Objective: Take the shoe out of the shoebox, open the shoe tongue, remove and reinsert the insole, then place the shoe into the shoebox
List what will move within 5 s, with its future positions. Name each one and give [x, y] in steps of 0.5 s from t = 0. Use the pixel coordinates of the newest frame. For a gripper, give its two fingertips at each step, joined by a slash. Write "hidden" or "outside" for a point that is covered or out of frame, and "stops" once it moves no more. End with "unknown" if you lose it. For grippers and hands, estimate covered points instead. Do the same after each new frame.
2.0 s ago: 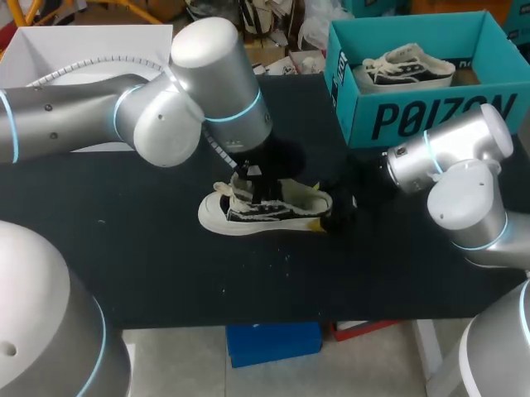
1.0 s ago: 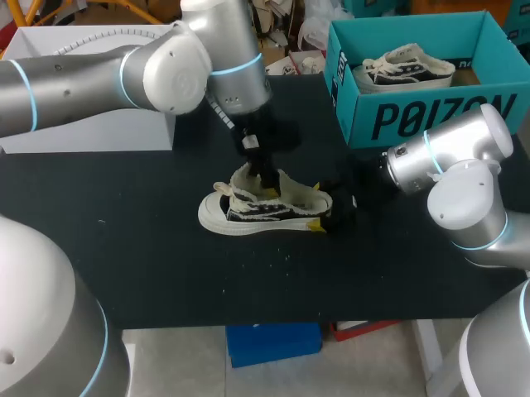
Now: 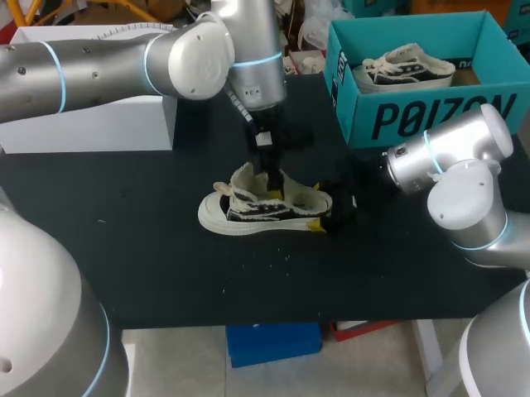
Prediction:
robot's left gripper: [284, 196]/[284, 196] [284, 206]/[284, 206] [286, 217]/[286, 217] [287, 217]/[287, 217] [288, 214]/[287, 219] [284, 209]/[286, 220] [278, 205]/[281, 217] [278, 205]/[280, 214] [277, 201]/[278, 213] [277, 207]/[277, 210] [278, 207]/[278, 210]

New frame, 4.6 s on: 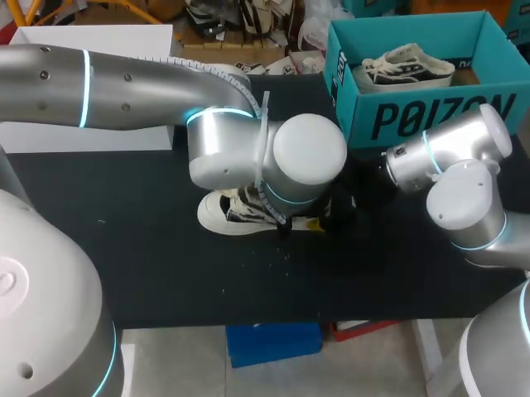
blue and white insole: hidden hidden [269, 210] [270, 208] [272, 207] [273, 207] [274, 207] [277, 207] [281, 206] [291, 196] [304, 184]
robot's left gripper: [277, 208]/[277, 210] [278, 208]/[278, 210] [284, 206]/[284, 207] [288, 204]/[288, 205] [286, 205]/[285, 205] [297, 199]/[293, 212] [305, 196]/[301, 212] [319, 196]/[317, 209] [319, 207]/[319, 210] [341, 190]/[340, 194] [331, 161]/[329, 164]

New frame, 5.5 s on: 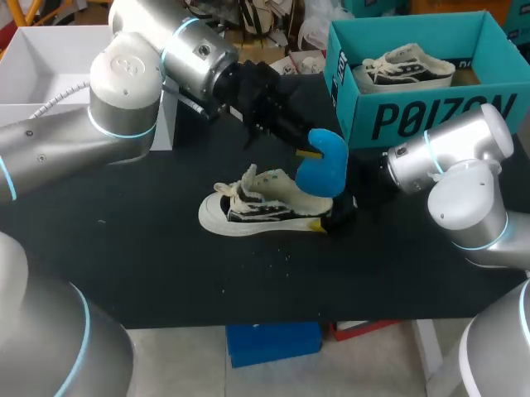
blue and white insole: [316, 171] [315, 164] [312, 154] [301, 135] [297, 137] [290, 135] [285, 131] stops
robot's left gripper: [331, 145]/[328, 148] [328, 129]/[326, 133] [326, 123]/[325, 127] [305, 90]/[304, 92] [297, 87]/[296, 89] [287, 81]/[286, 82] [279, 76]/[279, 76] stops
robot's right gripper: [310, 225]/[310, 200] [310, 226]/[310, 200] [310, 226]/[310, 200] [310, 225]/[310, 200] [310, 226]/[310, 200] [310, 226]/[310, 200] [310, 226]/[310, 200] [323, 224]/[319, 192] [325, 221]/[315, 190] [320, 220]/[312, 189] [315, 219]/[308, 188]

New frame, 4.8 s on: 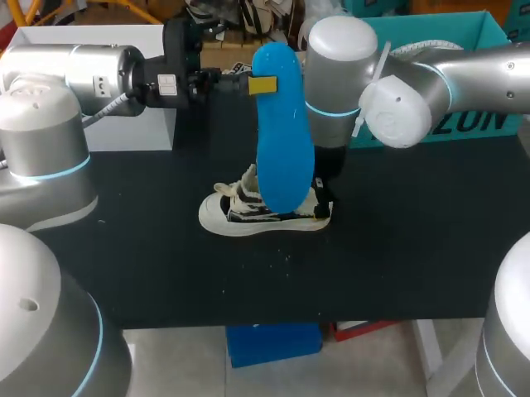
robot's right gripper: [319, 219]/[312, 189] [306, 217]/[298, 185] [305, 220]/[298, 186] [306, 224]/[300, 191] [311, 228]/[306, 196] [312, 232]/[308, 201] [322, 233]/[313, 202] [332, 197]/[325, 167] [303, 194]/[302, 163] [294, 195]/[294, 164] [286, 195]/[287, 164]

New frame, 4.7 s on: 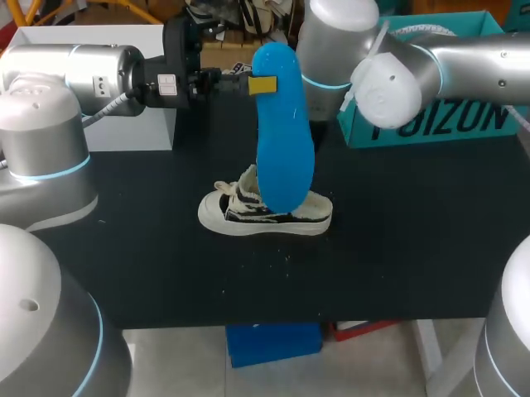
black and white canvas sneaker: [265, 208] [265, 208] [265, 208] [265, 208] [265, 208] [270, 189] [275, 169] [278, 160] [278, 164] [281, 168] [284, 172]
robot's right gripper: [288, 194]/[288, 163] [287, 195]/[288, 165] [275, 202]/[281, 174] [273, 205]/[276, 191] [275, 198]/[275, 197] [282, 179]/[283, 179] [304, 152]/[305, 151] [297, 155]/[298, 155] [299, 168]/[299, 168] [291, 176]/[310, 178] [285, 152]/[323, 165]

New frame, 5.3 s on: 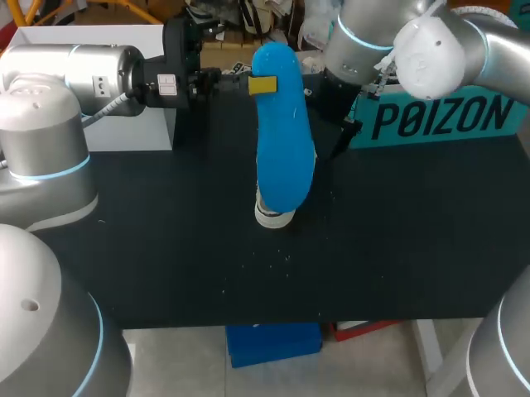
blue and white insole: [284, 131] [284, 131] [284, 131] [284, 131] [281, 132] [277, 134] [280, 149] [284, 164] [282, 183] [281, 204] [279, 224]
robot's left gripper: [279, 76]/[278, 77] [279, 76]/[278, 77] [279, 76]/[278, 77] [279, 76]/[278, 77] [287, 101]/[286, 103] [288, 105]/[288, 109] [296, 135]/[296, 140] [294, 151]/[293, 156] [296, 194]/[295, 198] [304, 221]/[302, 225] [292, 257]/[291, 260]
robot's right gripper: [289, 138]/[327, 155] [297, 130]/[328, 155] [310, 121]/[330, 152] [316, 118]/[324, 150] stops

